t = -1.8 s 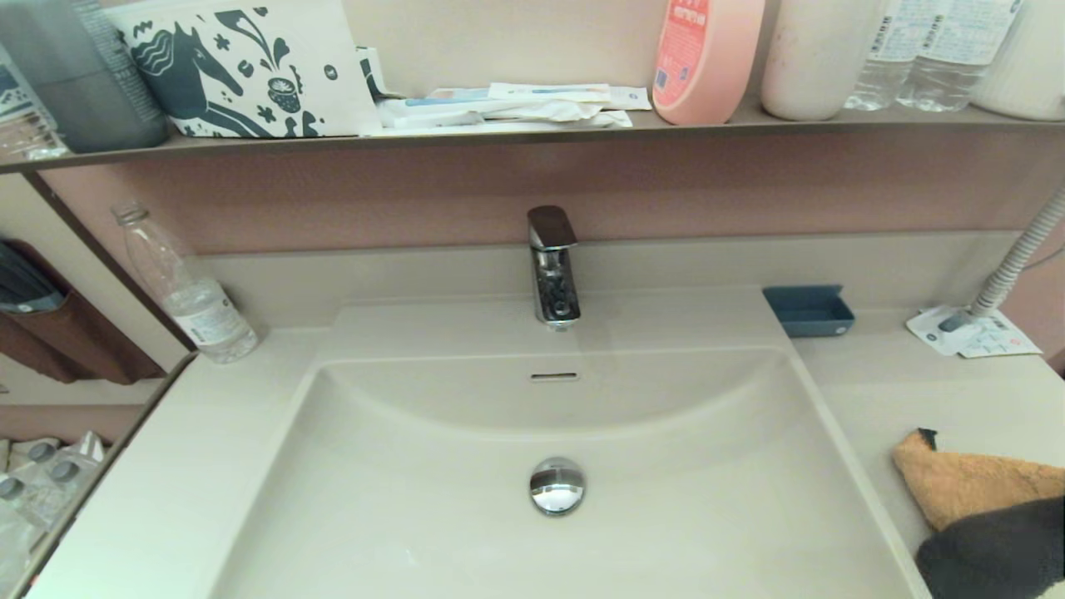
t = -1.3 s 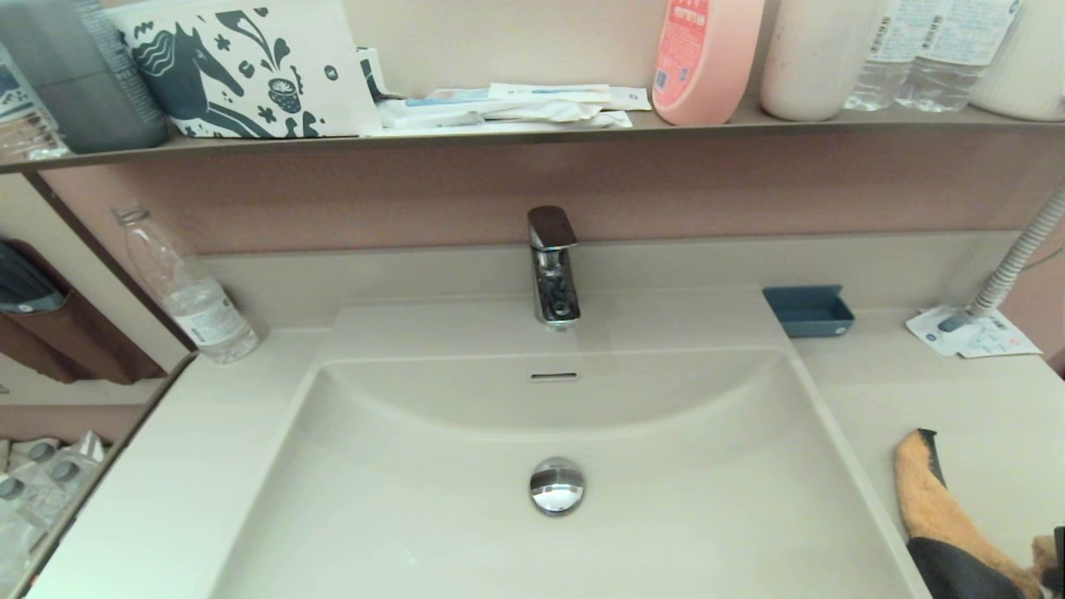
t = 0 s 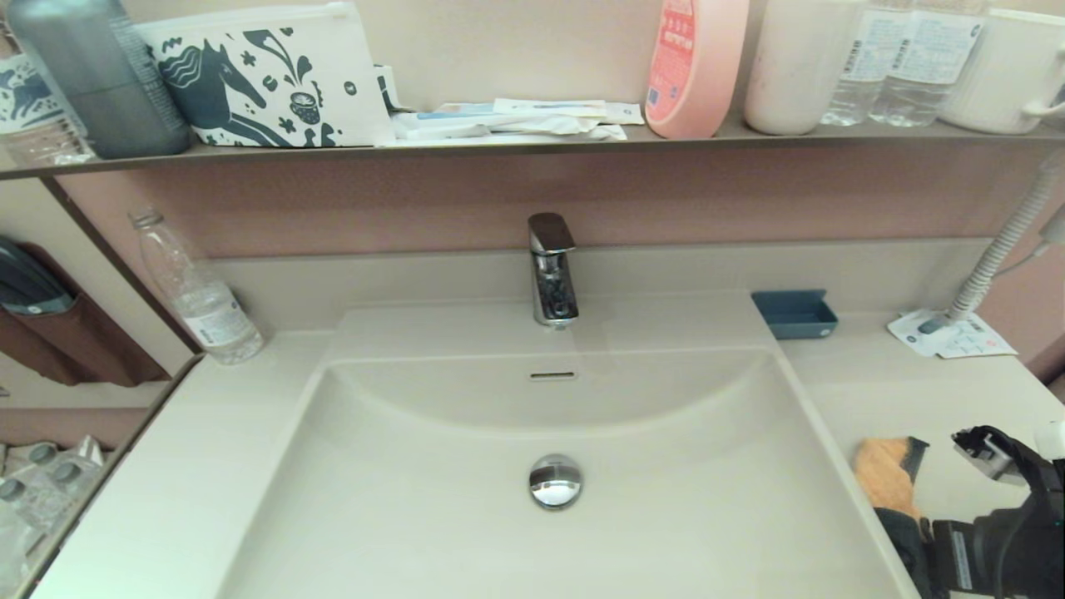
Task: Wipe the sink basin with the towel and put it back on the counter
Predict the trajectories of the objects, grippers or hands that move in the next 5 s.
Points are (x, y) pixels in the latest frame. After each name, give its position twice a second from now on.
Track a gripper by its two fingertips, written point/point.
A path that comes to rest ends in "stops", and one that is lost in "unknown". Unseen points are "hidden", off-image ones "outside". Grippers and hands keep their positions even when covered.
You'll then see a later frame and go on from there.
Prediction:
orange and gray towel: (897, 513) (900, 487) (892, 446) (861, 394) (844, 367) (868, 398) (934, 480) (995, 556) (1001, 538) (968, 480) (903, 430)
robot's right gripper: (882, 582)/(884, 583) (917, 543)/(919, 544) (900, 494)/(902, 495) (850, 441)/(853, 442) (813, 415)/(815, 416) (868, 473)/(870, 473) outside outside (1032, 541)/(1035, 542) (927, 466)/(930, 467) (845, 407)/(847, 408)

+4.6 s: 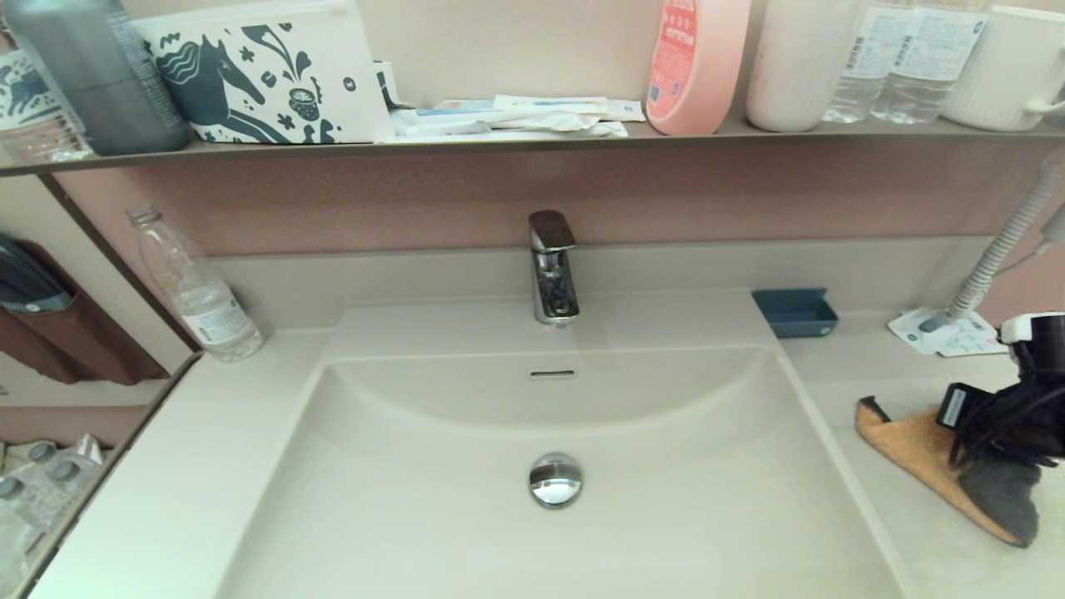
orange and gray towel: (960, 468) (888, 421) (875, 432) (909, 507) (947, 561) (958, 494) (958, 438) (927, 414) (905, 396) (902, 384) (909, 411)
robot's right gripper: (907, 452)/(910, 454) (835, 404)/(837, 405) (792, 412)/(794, 412) (854, 499)/(856, 499) (989, 584)/(992, 584) (985, 480)/(988, 481) (927, 411)/(929, 412) (859, 394)/(861, 394) (862, 377)/(864, 377) (858, 350)/(860, 351) (879, 381)/(882, 382)

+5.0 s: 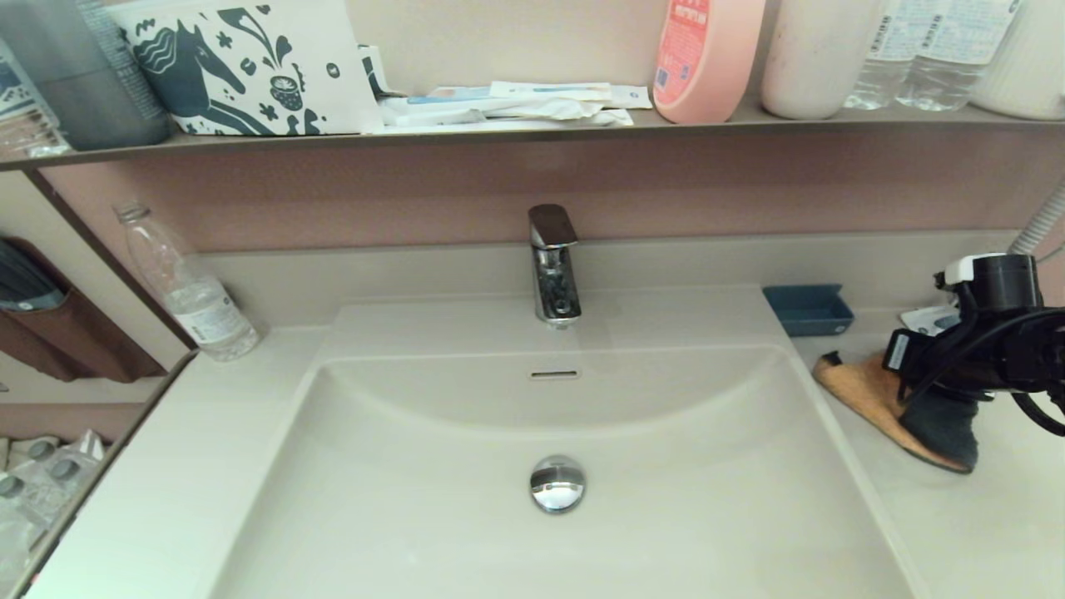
orange and gray towel: (909, 411) (912, 422) (907, 408) (906, 403) (906, 399) (901, 398) (887, 404) (885, 406) (909, 430) (928, 478) (971, 484)
robot's right gripper: (879, 381)/(882, 382) (911, 358)/(914, 359) (886, 339)/(888, 340) (869, 320)/(872, 321) (852, 330)/(854, 330) (874, 358)/(877, 359) (816, 358)/(818, 358) (824, 348)/(826, 348) (904, 380)/(906, 380) (1005, 483)/(1008, 483) outside

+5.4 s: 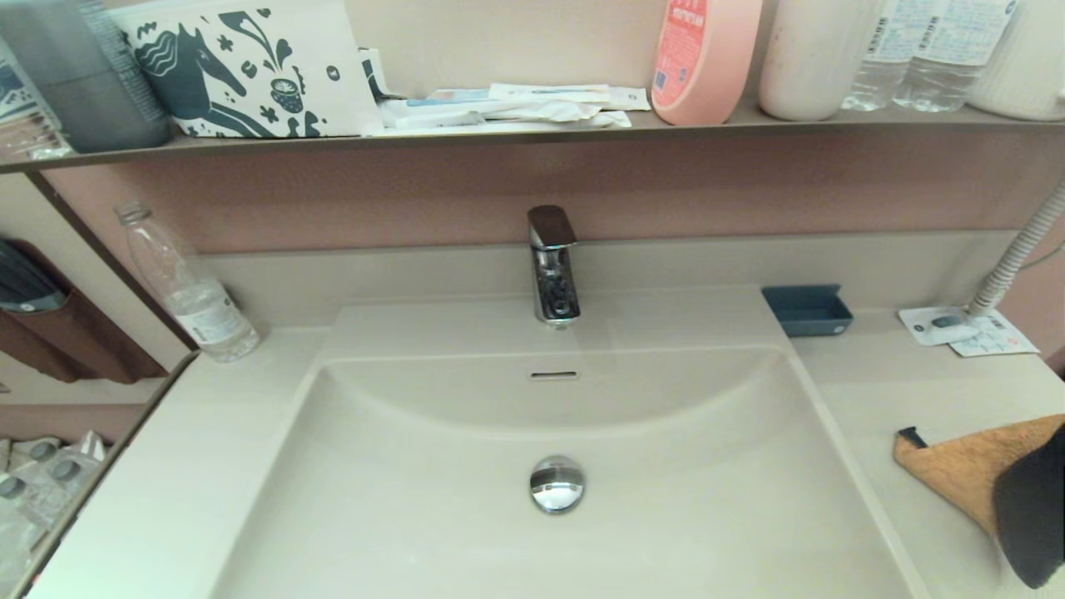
orange and gray towel: (1005, 489) (987, 454) (936, 432) (891, 411) (907, 415) (919, 419) (915, 418) (902, 415) (911, 417) (924, 421) (942, 431)
robot's right gripper: outside (997, 371)/(1001, 372) (850, 369)/(853, 370) (786, 373)/(787, 374) (814, 376)/(816, 377) (888, 376)/(890, 376) (834, 377)/(836, 378) (788, 387)/(790, 388) (838, 368)/(840, 368) (873, 355)/(875, 355) (936, 375)/(938, 376)

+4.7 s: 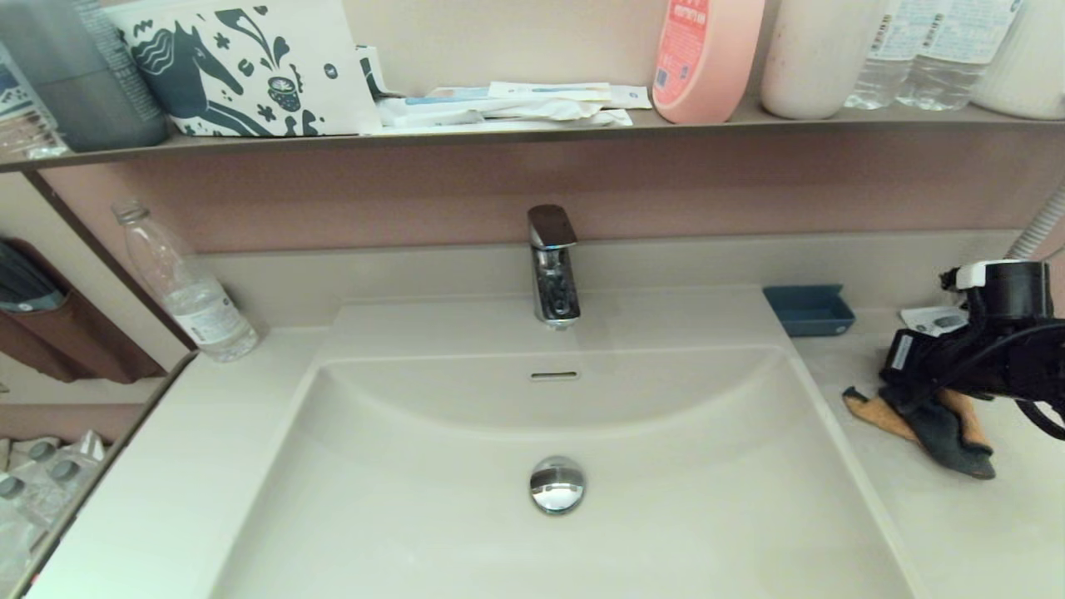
orange and gray towel: (929, 424) (949, 434) (984, 469) (1020, 508) (1048, 513) (1048, 516) (1047, 498) (1035, 481) (1028, 473) stops
robot's right gripper: (886, 359)/(888, 360) (964, 392)/(966, 393) outside outside outside outside outside outside outside outside outside

